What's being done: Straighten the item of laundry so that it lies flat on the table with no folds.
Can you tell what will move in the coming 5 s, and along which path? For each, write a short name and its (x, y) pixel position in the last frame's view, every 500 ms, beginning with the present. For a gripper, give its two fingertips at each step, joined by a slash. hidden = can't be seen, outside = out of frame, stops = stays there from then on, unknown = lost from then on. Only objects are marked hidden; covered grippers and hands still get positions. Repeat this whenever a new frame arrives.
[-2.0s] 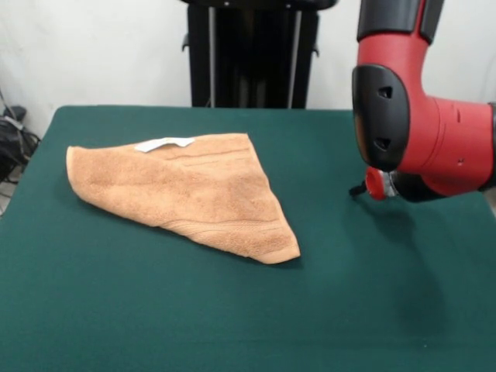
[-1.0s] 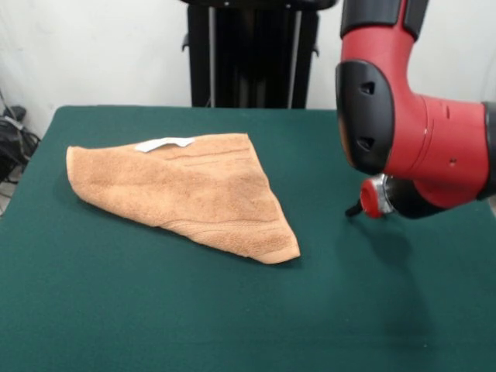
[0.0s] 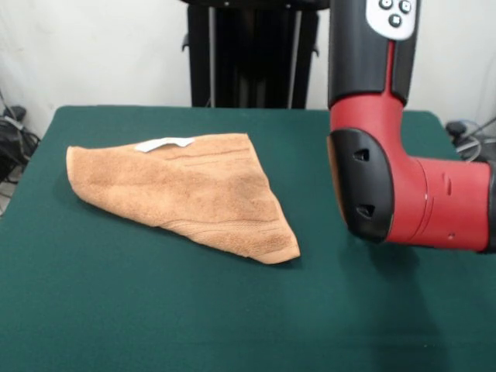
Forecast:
gripper: (380, 219)/(356, 224) (380, 221)/(356, 226) (380, 221)/(356, 227) (380, 222)/(356, 227) (378, 226)/(355, 231) (376, 229)/(354, 235) (374, 233)/(352, 238) stops

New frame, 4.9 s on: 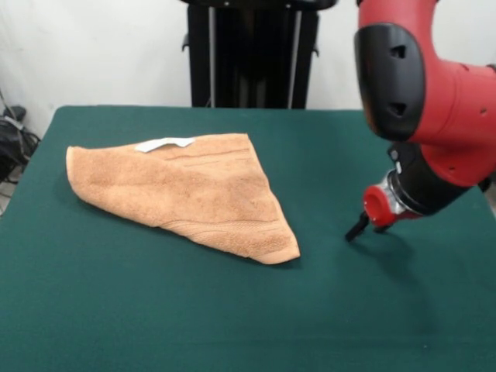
gripper: (374, 235)/(354, 240) (374, 235)/(358, 240) (373, 238)/(361, 240) (369, 250)/(358, 252) (365, 262)/(355, 264) (354, 280)/(343, 281) (338, 290)/(324, 291) (308, 295)/(291, 295) (308, 295)/(292, 295) (315, 294)/(300, 294) (315, 294)/(300, 294)

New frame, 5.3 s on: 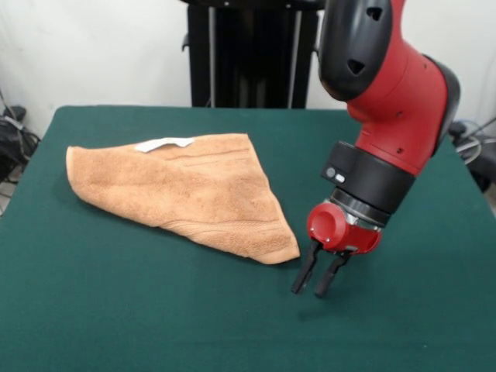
gripper: (315, 294)/(299, 294) (315, 293)/(299, 293) (305, 274)/(288, 272) (293, 260)/(275, 257) (291, 260)/(273, 257) (288, 261)/(270, 258) (288, 261)/(270, 258) (288, 261)/(270, 258) (285, 255)/(267, 253) (276, 243)/(257, 241) (276, 244)/(258, 241)

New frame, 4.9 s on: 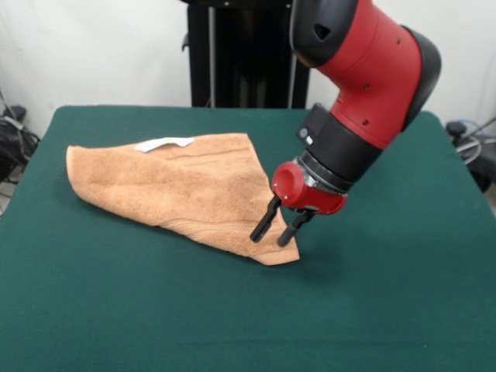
gripper: (276, 244)/(258, 241) (277, 244)/(258, 242) (286, 246)/(268, 245) (295, 245)/(278, 244) (304, 245)/(288, 244) (310, 244)/(295, 244) (313, 245)/(300, 245) (299, 243)/(287, 242) (289, 236)/(279, 235) (281, 232)/(272, 230) (272, 232)/(262, 230)

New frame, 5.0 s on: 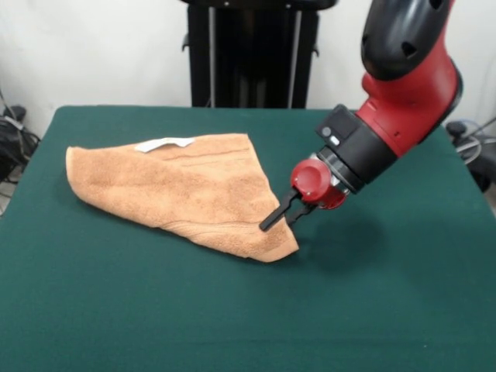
gripper: (272, 232)/(262, 230) (266, 237)/(255, 234) (271, 245)/(266, 244) (272, 246)/(272, 246) (272, 243)/(272, 243) (275, 243)/(275, 243) (280, 240)/(280, 240) (281, 237)/(281, 237) (282, 238)/(282, 238) (281, 237)/(281, 237) (289, 228)/(289, 228)

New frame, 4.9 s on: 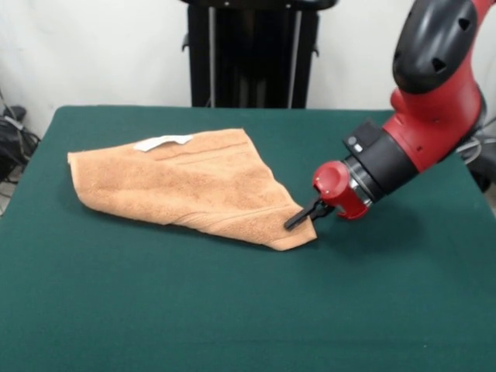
peach towel: (195, 188) (196, 185) (197, 184) (198, 184) (201, 184) (206, 185) (212, 186) (219, 187) (224, 187) (233, 188) (239, 189)
gripper: (288, 231)/(288, 231) (293, 223)/(293, 223) (301, 217)/(301, 217) (303, 215)/(303, 215) (309, 217)/(309, 217) (317, 218)/(317, 218) (324, 219)/(324, 219) (333, 219)/(333, 219) (340, 217)/(340, 217) (351, 216)/(351, 216) (367, 215)/(367, 215)

